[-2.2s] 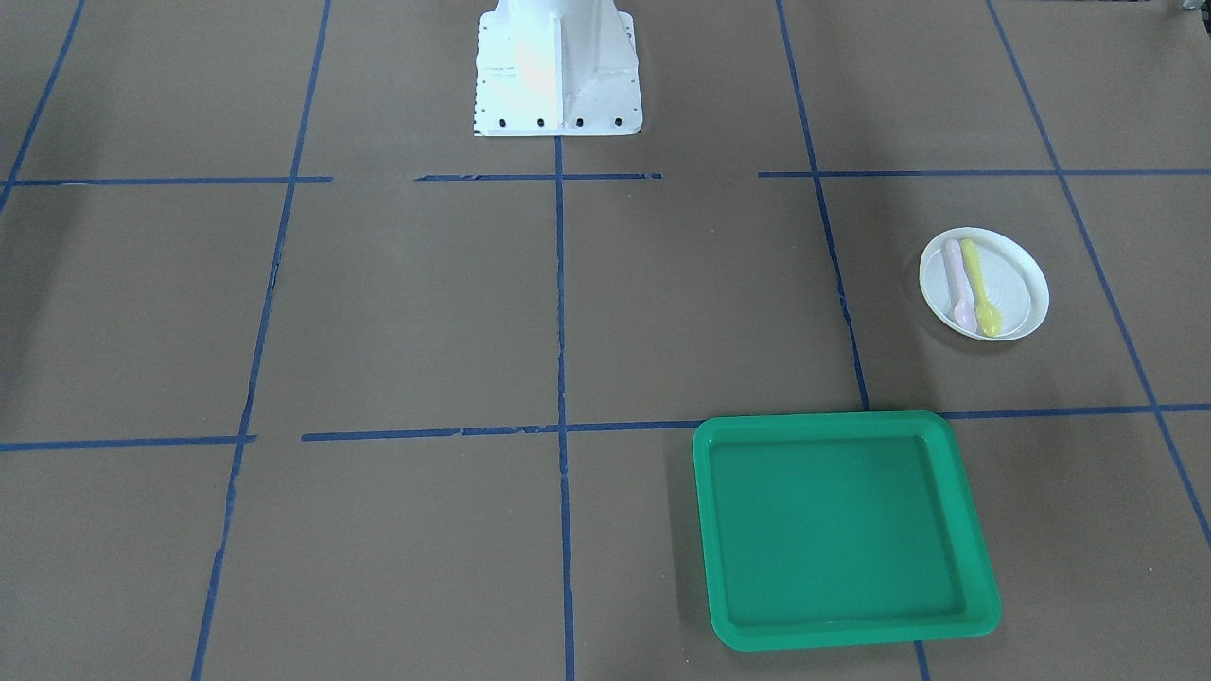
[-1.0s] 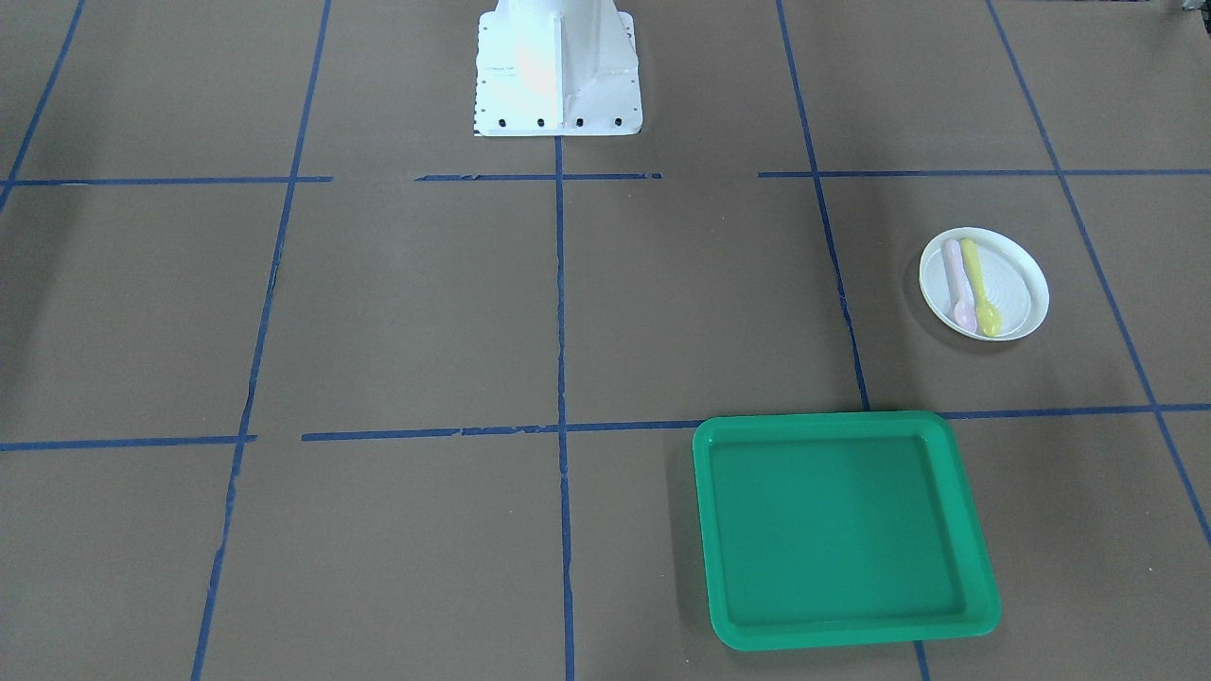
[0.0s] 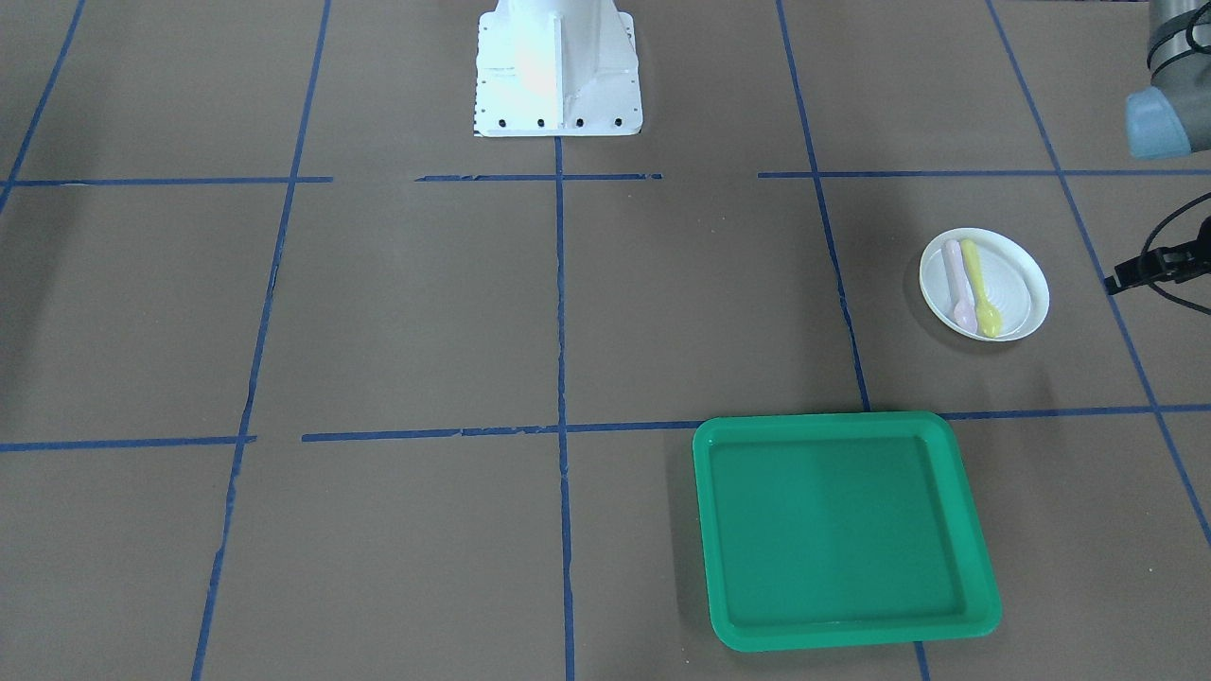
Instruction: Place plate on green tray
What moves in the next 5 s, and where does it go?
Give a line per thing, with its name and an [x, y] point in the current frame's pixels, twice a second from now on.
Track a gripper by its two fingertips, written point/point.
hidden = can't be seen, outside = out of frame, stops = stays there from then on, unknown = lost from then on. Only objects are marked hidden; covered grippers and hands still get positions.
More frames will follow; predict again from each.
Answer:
white plate: [984, 284] [984, 284] [984, 284] [984, 284] [983, 284] [979, 283] [975, 282] [979, 292] [984, 302] [966, 382] [944, 449]
yellow spoon: [980, 289] [980, 289] [980, 289] [980, 289] [980, 289] [977, 287] [975, 286] [975, 296] [976, 308] [957, 388] [935, 455]
pink spoon: [959, 288] [959, 288] [959, 288] [959, 288] [959, 287] [956, 286] [954, 284] [955, 296] [956, 310] [938, 390] [917, 458]
robot's left gripper: [1169, 278]/[1107, 288] [1079, 297]/[1021, 299] [1074, 292]/[1014, 293] [1082, 280]/[1024, 281] [1075, 282]/[1020, 282] [1054, 282]/[1018, 281] [1026, 279]/[1024, 278] [1022, 265]/[1020, 265] [1045, 285]/[1043, 285] [1028, 361]/[1026, 361] [1004, 434]/[1003, 434]

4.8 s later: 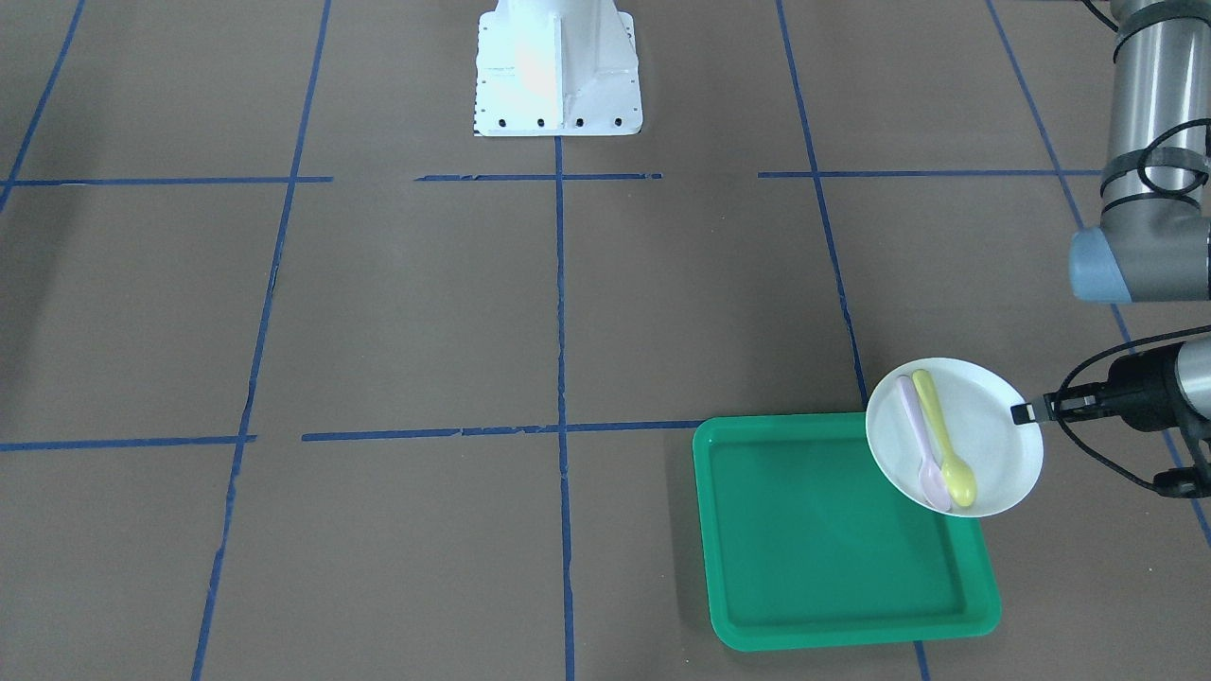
white plate: [954, 437] [925, 476] [896, 514] [870, 536] [848, 540] [835, 543] stops
yellow spoon: [944, 443] [917, 481] [889, 520] [864, 541] [843, 545] [835, 544] stops
pink spoon: [925, 445] [898, 486] [871, 528] [845, 551] [824, 555] [813, 557] stops
robot's left gripper: [1017, 415]/[1015, 415] [980, 461]/[979, 461] [941, 487]/[939, 488] [930, 497]/[929, 498] [898, 499]/[897, 499] [890, 494]/[883, 498] [939, 481]/[897, 504] [1032, 449]/[985, 474] [1114, 423]/[1065, 446] [1198, 361]/[1145, 374] [1209, 272]/[1153, 277]

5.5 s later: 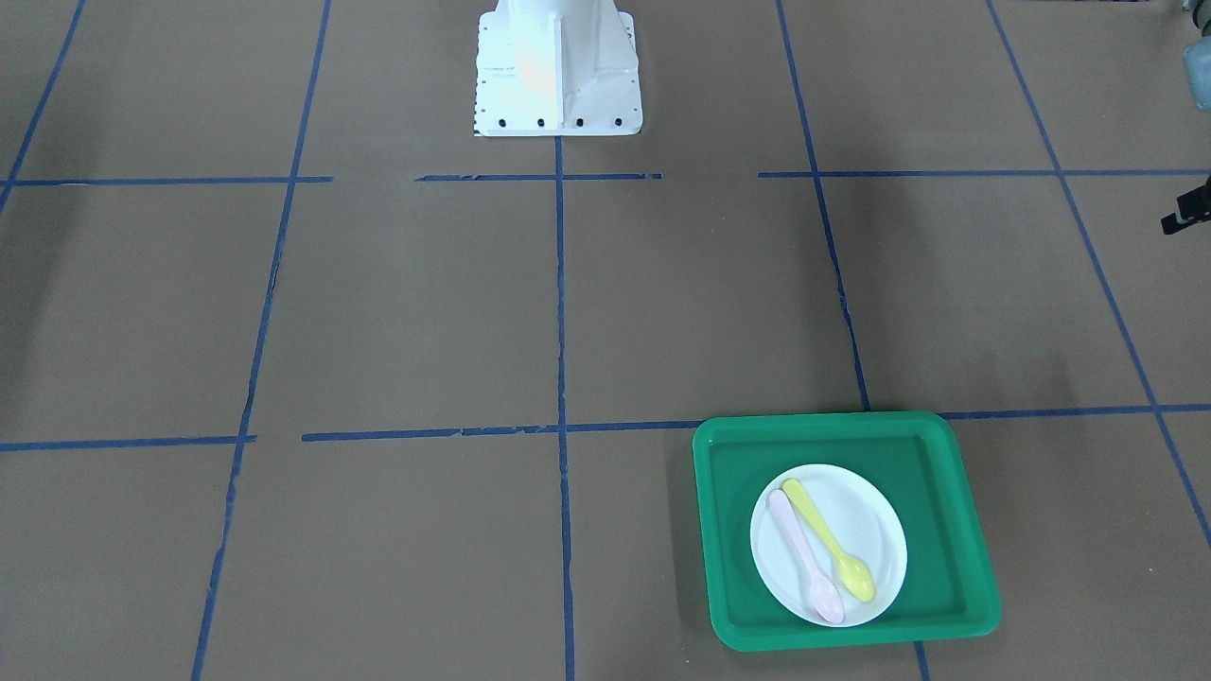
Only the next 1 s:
robot's left gripper: outside/[1175, 216] outside outside

